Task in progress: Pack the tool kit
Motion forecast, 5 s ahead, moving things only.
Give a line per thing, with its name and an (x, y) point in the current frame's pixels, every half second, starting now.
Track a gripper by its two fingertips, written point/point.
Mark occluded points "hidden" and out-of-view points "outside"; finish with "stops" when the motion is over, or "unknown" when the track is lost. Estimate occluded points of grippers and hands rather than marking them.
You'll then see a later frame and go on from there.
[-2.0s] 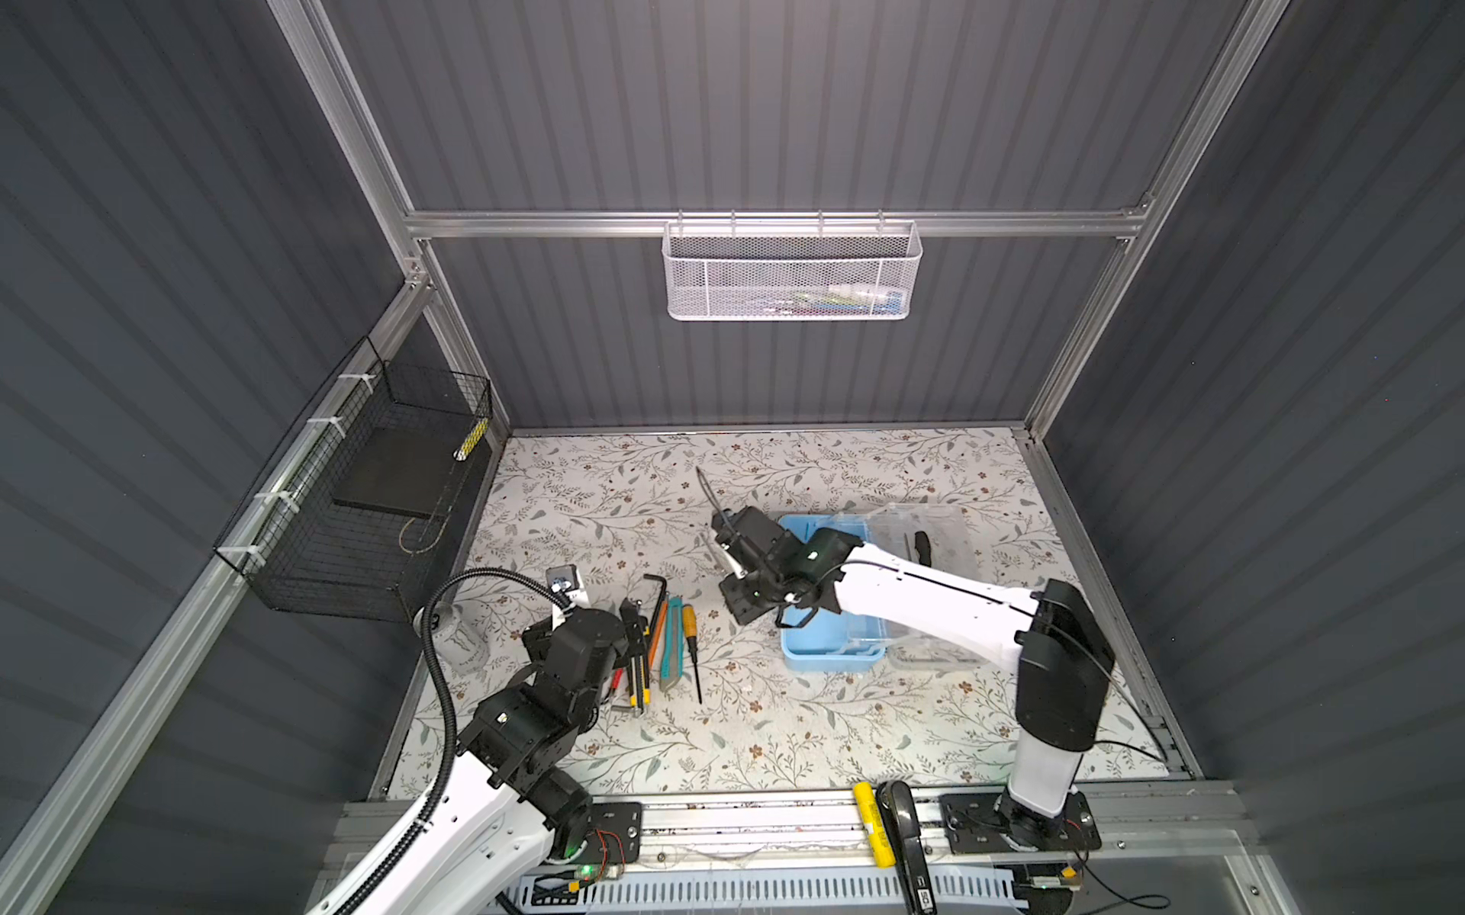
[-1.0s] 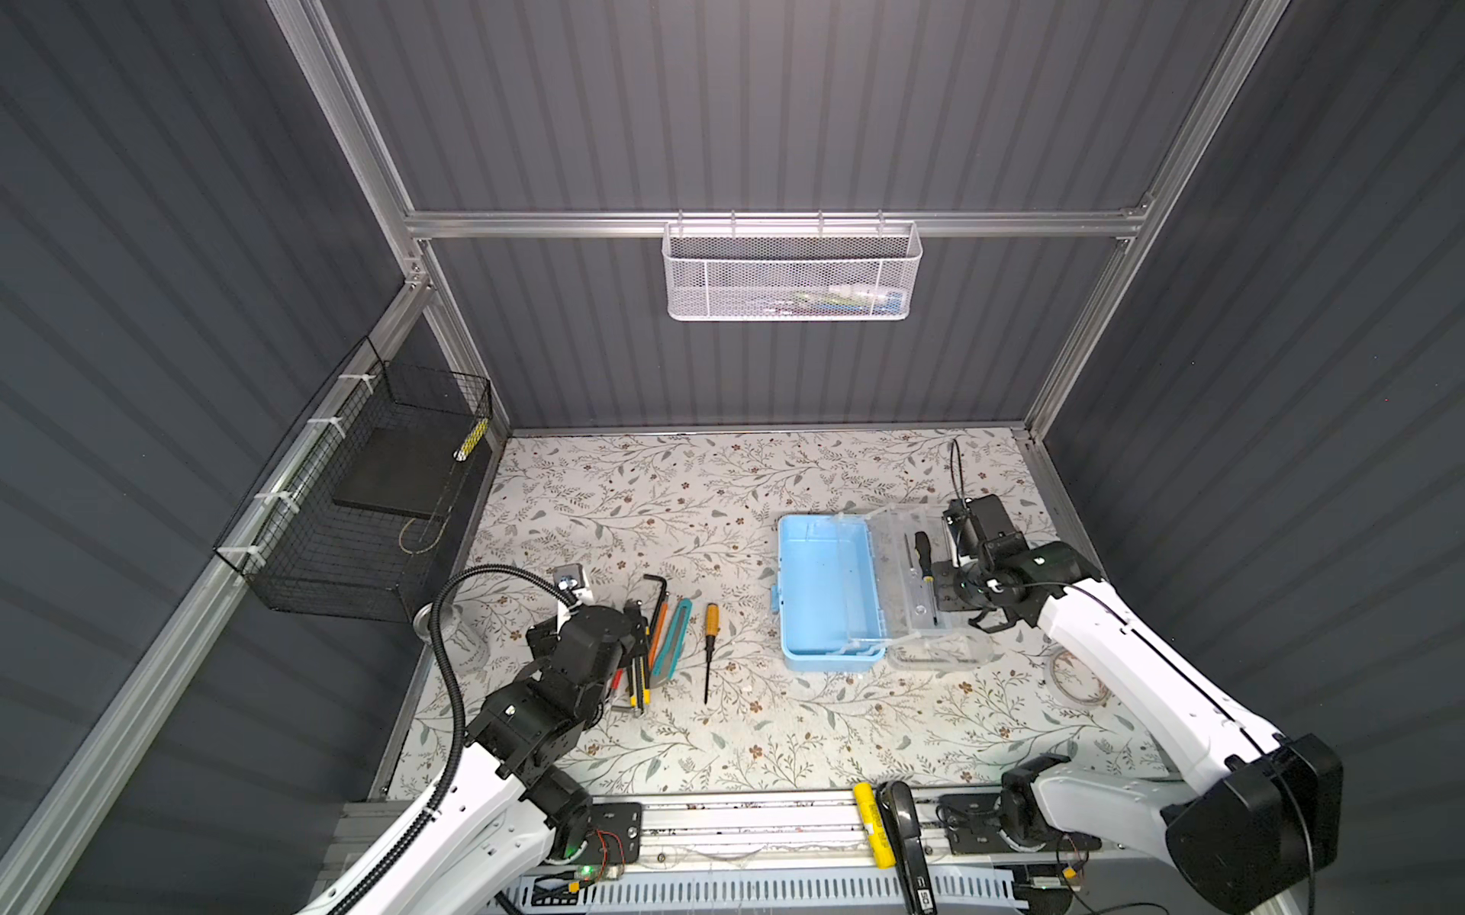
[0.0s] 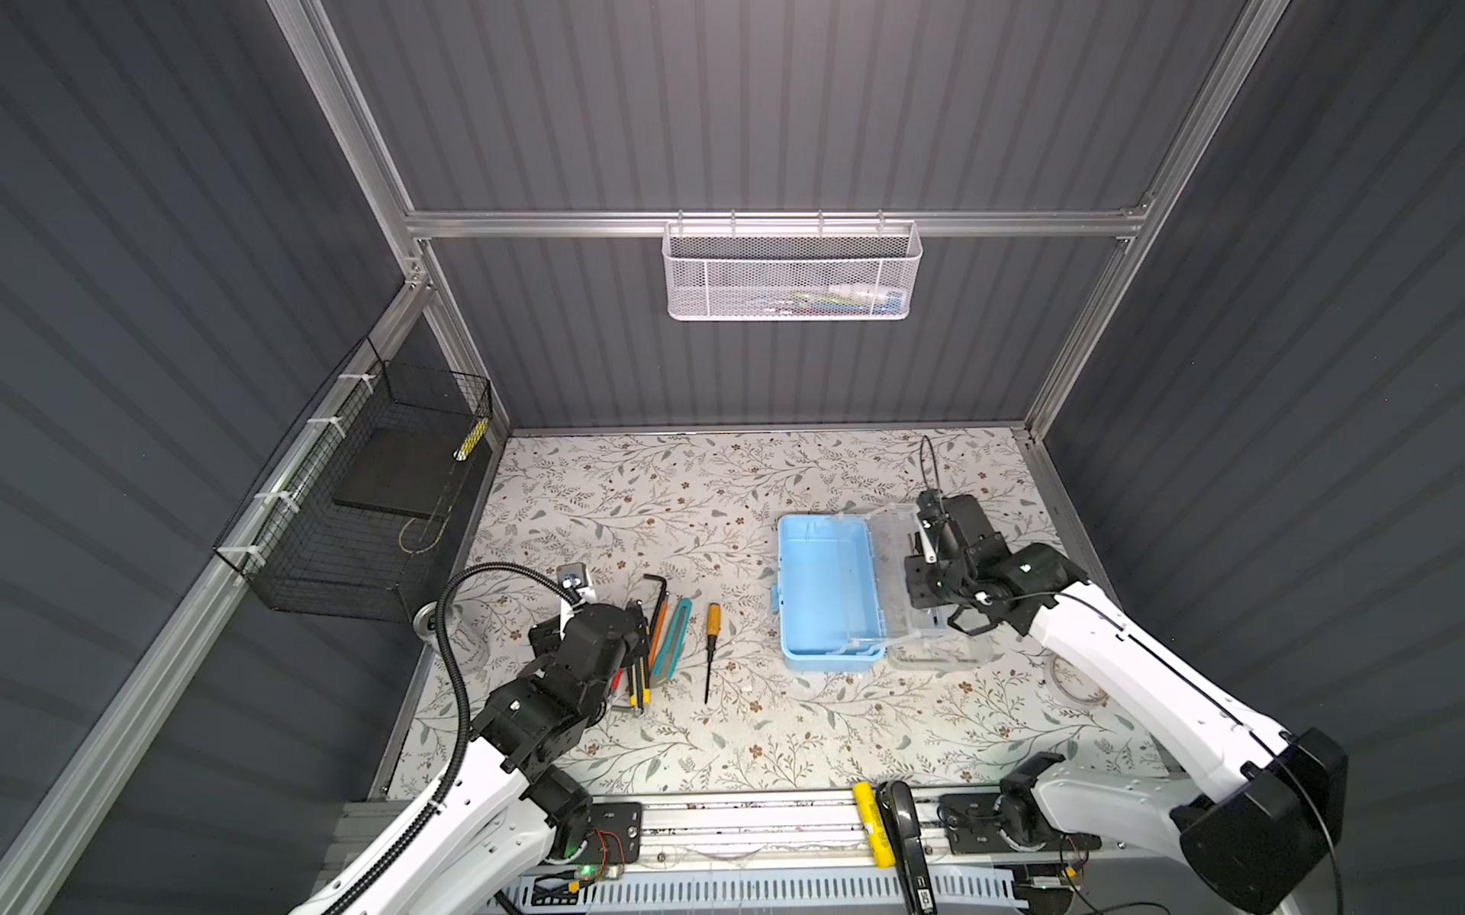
orange-handled screwdriver: (712, 645) (712, 645) (712, 645) (712, 645) (719, 642) (734, 610) (836, 566) (945, 569) (959, 570) (961, 570) hidden
robot's right gripper: (908, 575)/(935, 571) (742, 599)/(768, 587) (693, 630)/(720, 615) (698, 642)/(723, 627) (709, 632)/(718, 627) (714, 612)/(722, 607) (823, 552)/(833, 549) (941, 547)/(952, 547) (952, 553)/(963, 552) (943, 546)/(970, 543) (809, 557)/(836, 549)

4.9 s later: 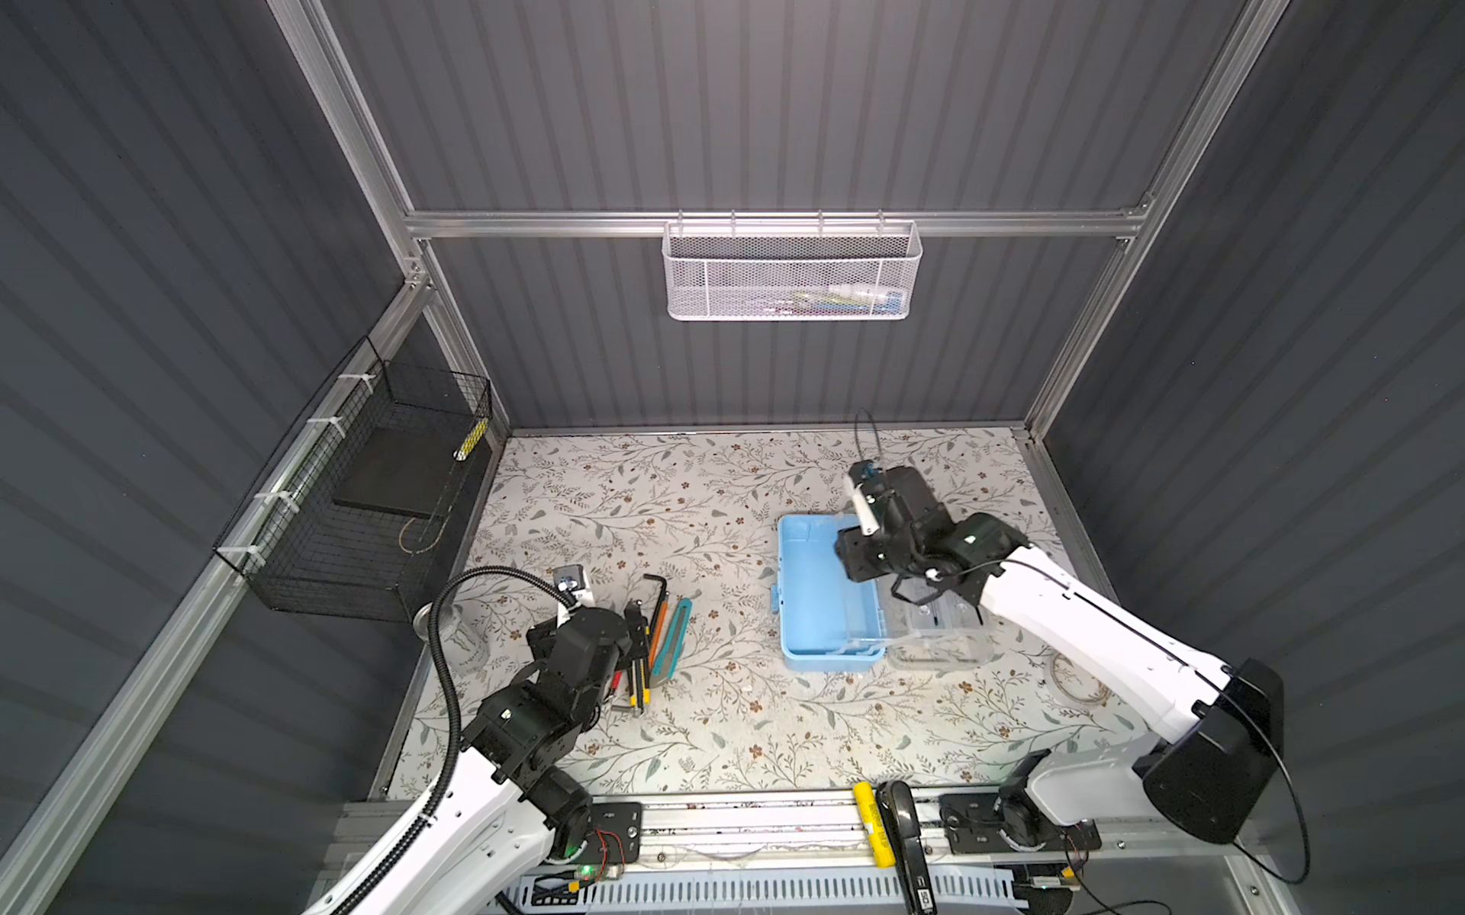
teal utility knife: (673, 640) (673, 640) (673, 640) (673, 644) (691, 647) (695, 647) (696, 647) (697, 646) (700, 638) (739, 597) hidden
robot's right gripper: (835, 548)/(863, 541) (693, 612)/(720, 599) (672, 644)/(699, 629) (668, 647)/(695, 632) (703, 644)/(728, 625) (691, 653)/(718, 625) (691, 667)/(715, 640) (698, 666)/(716, 646) (707, 658)/(721, 644) (736, 618)/(752, 607) (837, 580)/(856, 576)

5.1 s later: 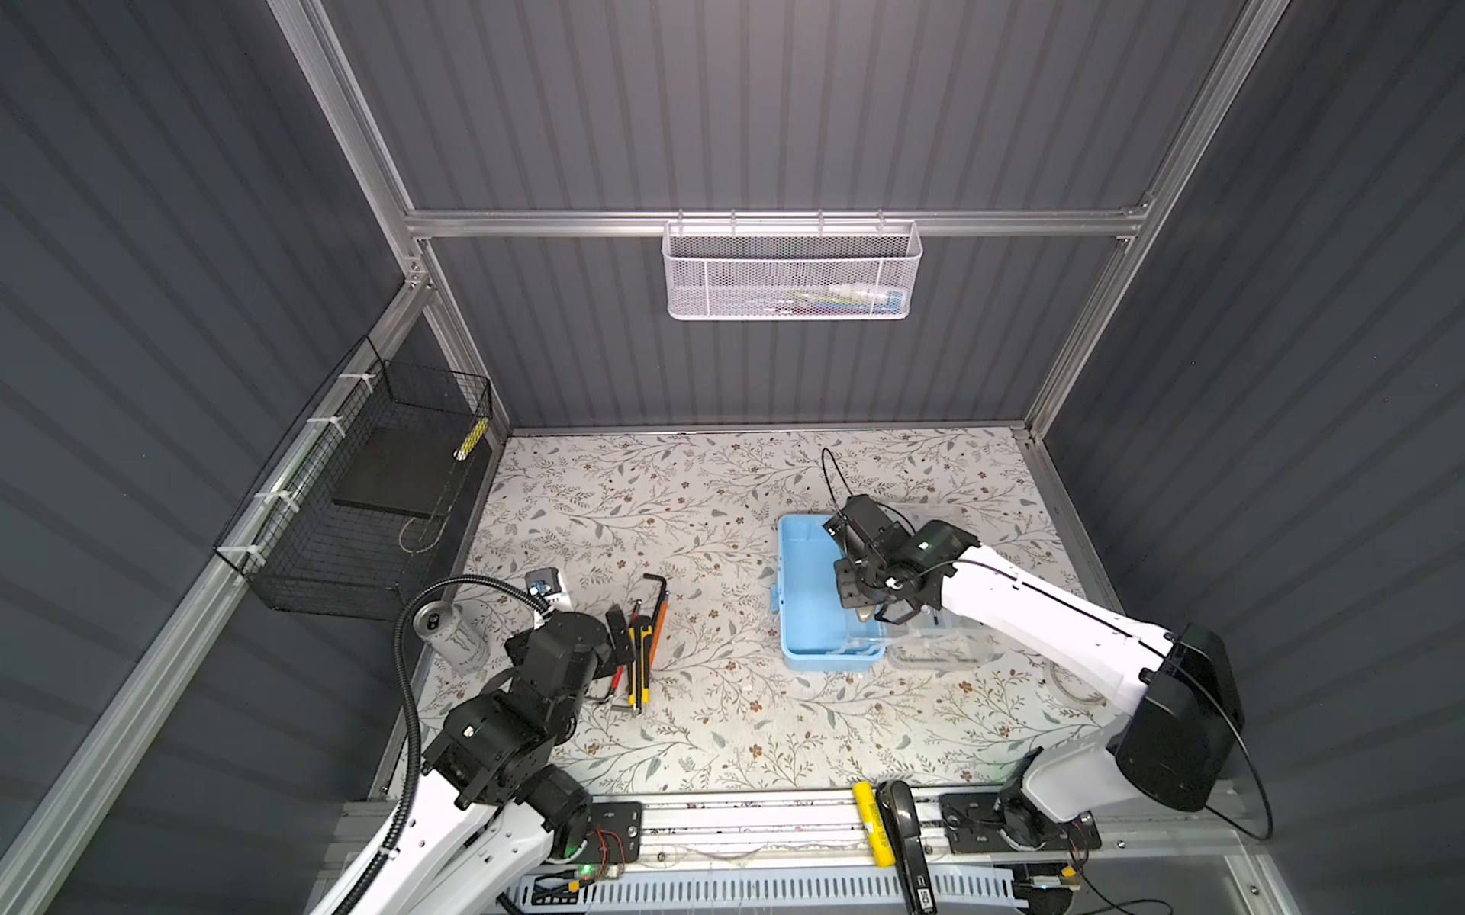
yellow and black utility knife: (639, 661) (639, 661) (639, 661) (639, 661) (639, 661) (651, 667) (686, 659) (694, 657) (695, 657) (703, 653) (745, 610)
robot's left gripper: (549, 626)/(618, 610) (550, 626)/(618, 611) (547, 627)/(616, 610) (520, 619)/(593, 600) stops
robot's right gripper: (849, 583)/(869, 580) (850, 596)/(875, 594) (802, 583)/(834, 573) (660, 645)/(691, 628) (631, 667)/(660, 650) (649, 673)/(677, 655) (696, 669)/(722, 647) (680, 669)/(707, 643) (682, 667)/(702, 648) (688, 660)/(705, 646) (723, 610)/(741, 600)

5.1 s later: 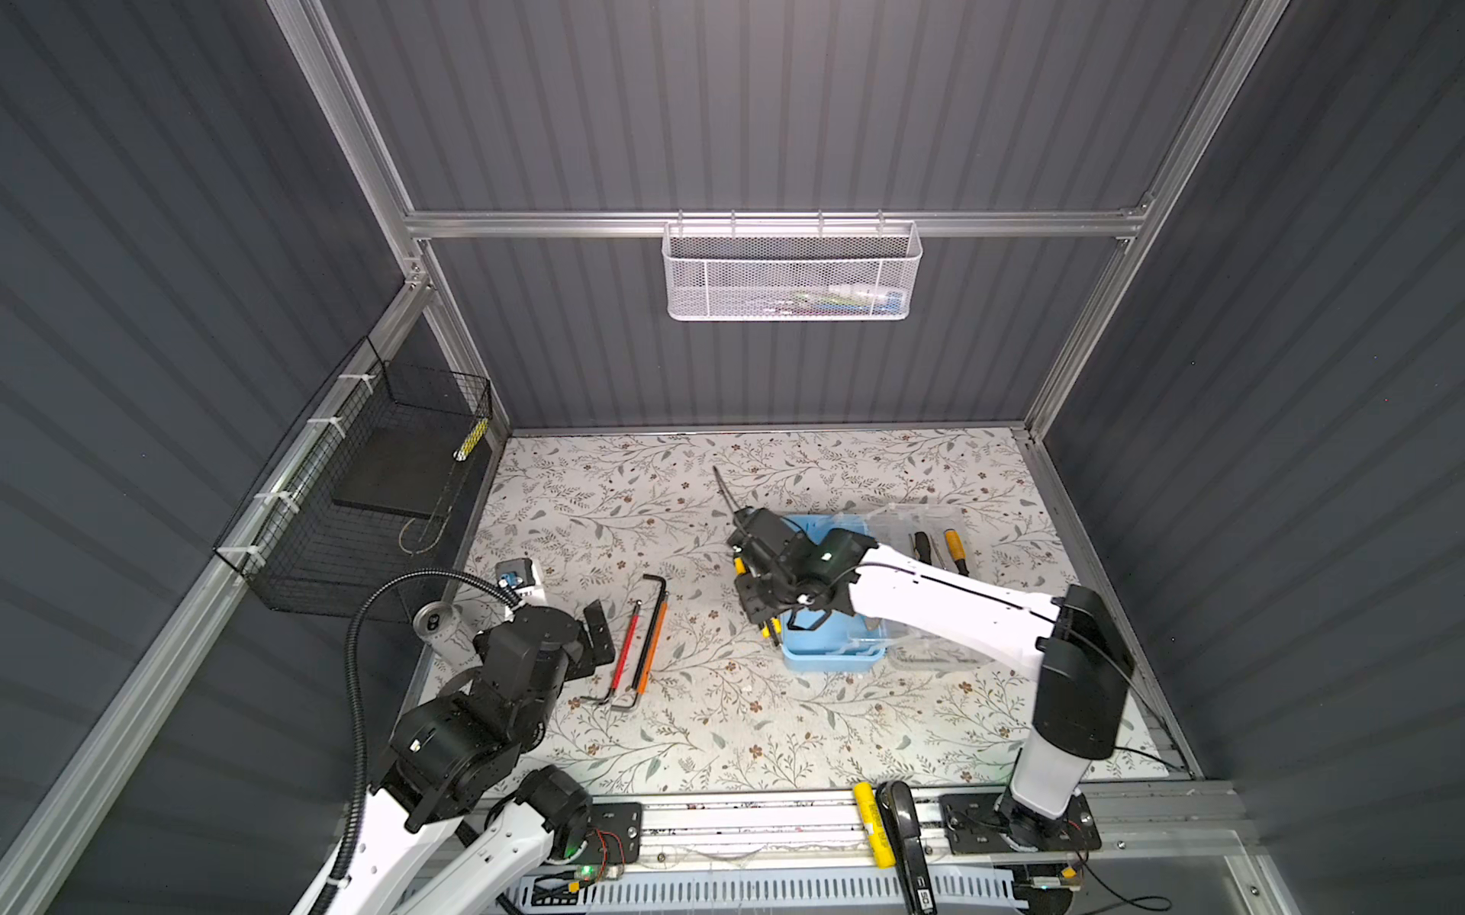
yellow and black utility knife: (755, 599) (851, 580) (881, 574) (890, 572) hidden (893, 572) stops
robot's left gripper: (525, 621)/(599, 606) (527, 619)/(601, 604) (527, 619)/(601, 604) (535, 618)/(608, 604) (587, 638)/(651, 627) (591, 661)/(647, 637) (606, 666)/(660, 642) (630, 670)/(680, 646) (619, 632)/(675, 611) (587, 613)/(654, 606) (567, 608)/(637, 603)
robot's right gripper: (745, 596)/(765, 587) (852, 571)/(873, 566) (869, 574)/(889, 566) (858, 572)/(889, 562) (792, 608)/(822, 597) (782, 659)/(812, 643) (774, 659)/(805, 642) (759, 652)/(791, 634) (715, 640)/(740, 628) (668, 647)/(687, 638) (657, 654)/(676, 645)

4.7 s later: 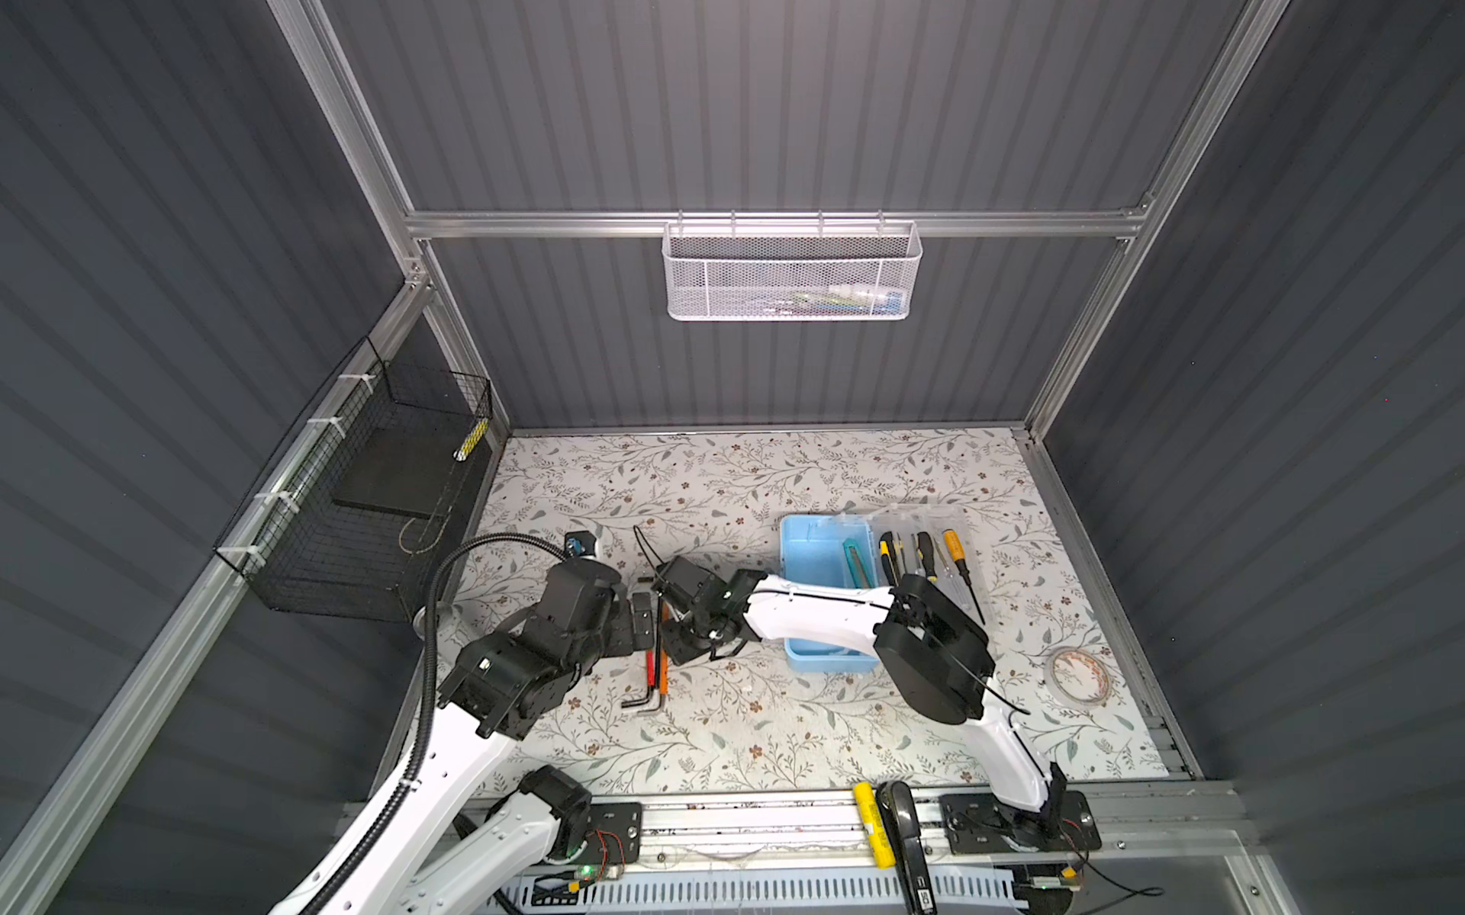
orange hex key: (664, 654) (673, 654) (681, 654) (702, 651) (733, 635) (794, 605) (815, 602) stops
robot's right gripper: (664, 651)/(683, 643) (660, 655)/(677, 646) (680, 650)/(693, 642) (694, 642)/(699, 640) (719, 628)/(724, 625) (795, 583)/(800, 582) (809, 584)/(814, 583) (797, 586)/(816, 583) (752, 561)/(775, 555) (653, 622)/(674, 611) (648, 632)/(667, 621)

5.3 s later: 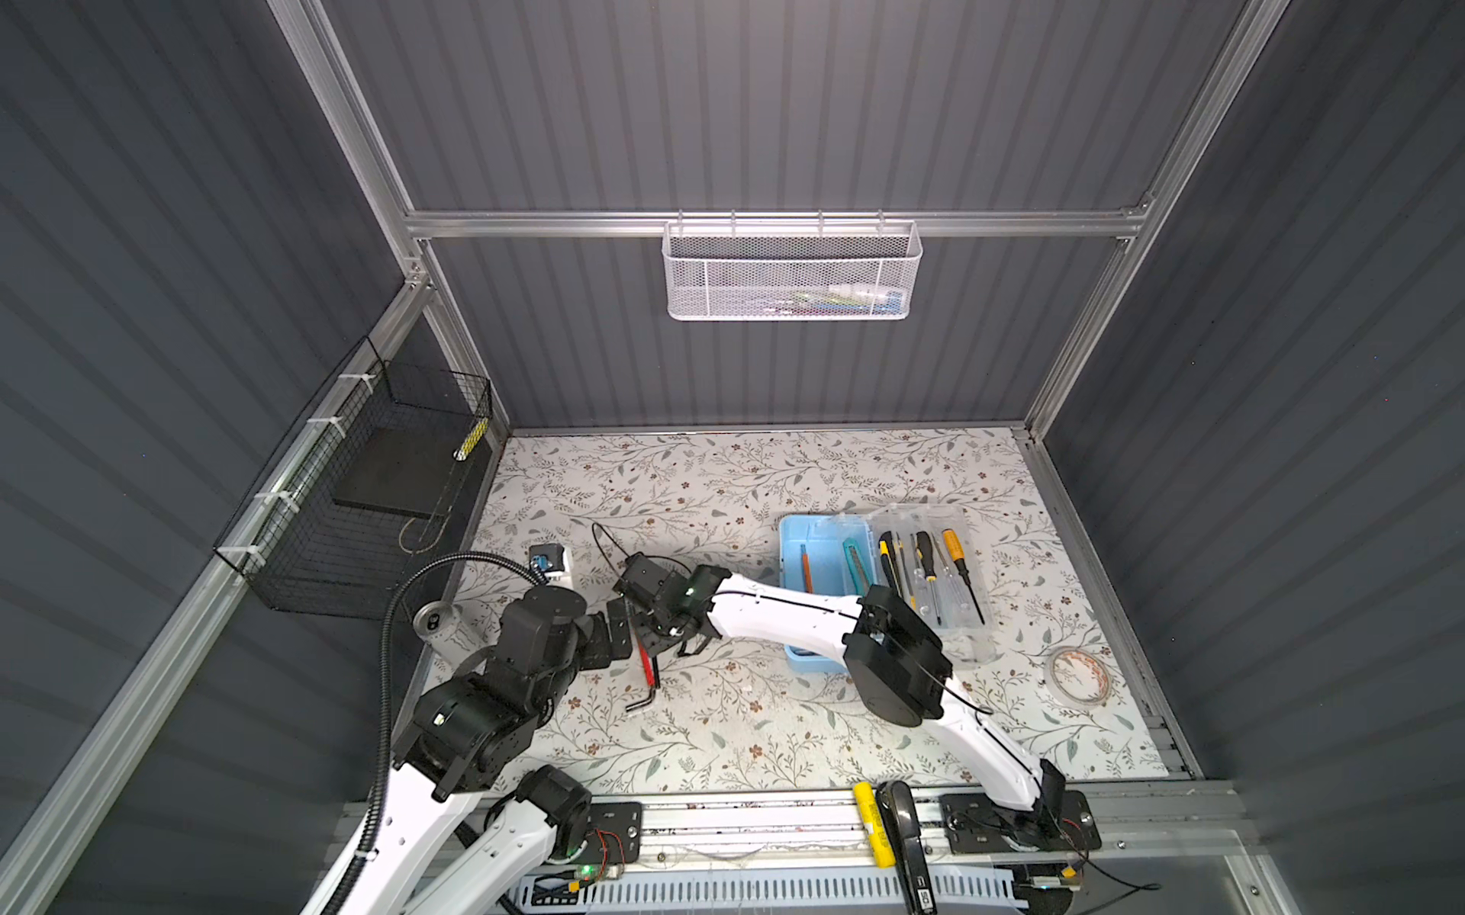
black hex key: (648, 627) (653, 625) (664, 621) (680, 616) (732, 599) (808, 588) (823, 588) stops
robot's right gripper: (645, 635)/(663, 625) (644, 640)/(660, 630) (668, 629)/(671, 626) (682, 624)/(685, 622) (722, 596)/(725, 594) (811, 579)/(815, 578) (826, 589)/(829, 589) (817, 592)/(825, 591) (791, 569)/(811, 566) (659, 629)/(676, 619) (631, 660)/(649, 648)

